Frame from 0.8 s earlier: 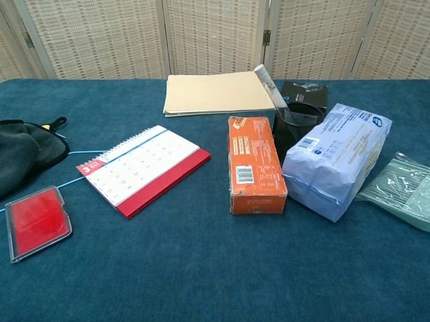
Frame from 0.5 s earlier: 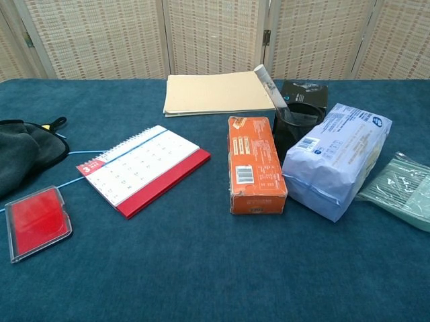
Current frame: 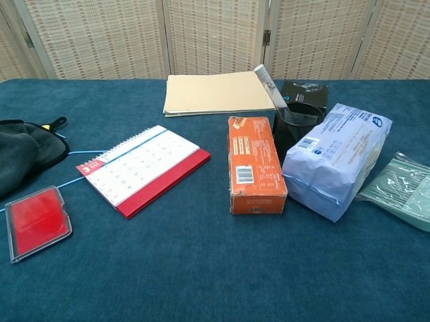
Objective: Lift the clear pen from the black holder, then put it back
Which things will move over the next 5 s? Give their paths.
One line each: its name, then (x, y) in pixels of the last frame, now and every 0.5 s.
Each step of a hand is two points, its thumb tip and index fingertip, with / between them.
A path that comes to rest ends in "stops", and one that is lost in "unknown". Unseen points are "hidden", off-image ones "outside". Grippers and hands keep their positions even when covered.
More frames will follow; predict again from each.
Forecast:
clear tube-shaped pen: (282, 106) (282, 106) (282, 106) (282, 106) (282, 106) (280, 104) (310, 74) (346, 46) (369, 38) (378, 40) (389, 41)
five-fingered robot hand: outside (411, 85)/(394, 52) (311, 89)/(302, 70) (287, 99)/(282, 88) (277, 105)/(277, 93) (273, 104)/(275, 92) (308, 68)/(316, 46) (350, 33)/(356, 10) (377, 22)/(373, 8) (387, 24)/(382, 10) (396, 29)/(390, 15)

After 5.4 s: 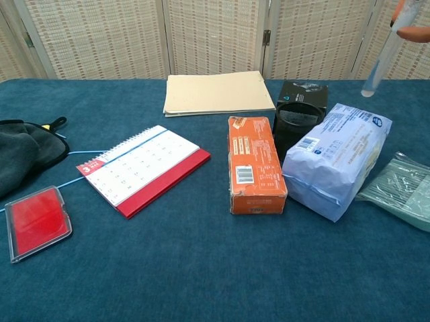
clear tube-shaped pen: (395, 39) (383, 34) (408, 38) (383, 33) (408, 36) (375, 38) (337, 49) (319, 58) (304, 85) (298, 98) (295, 101)
five-fingered robot hand: (397, 32)/(394, 18) (405, 2)/(399, 0) (409, 28)/(405, 15) (406, 1)/(400, 0) (409, 29)/(406, 14) (392, 14)/(386, 3) (343, 30)/(348, 11) (316, 56)/(327, 29) (303, 84)/(310, 58) (312, 92)/(312, 59) (354, 75)/(344, 16)

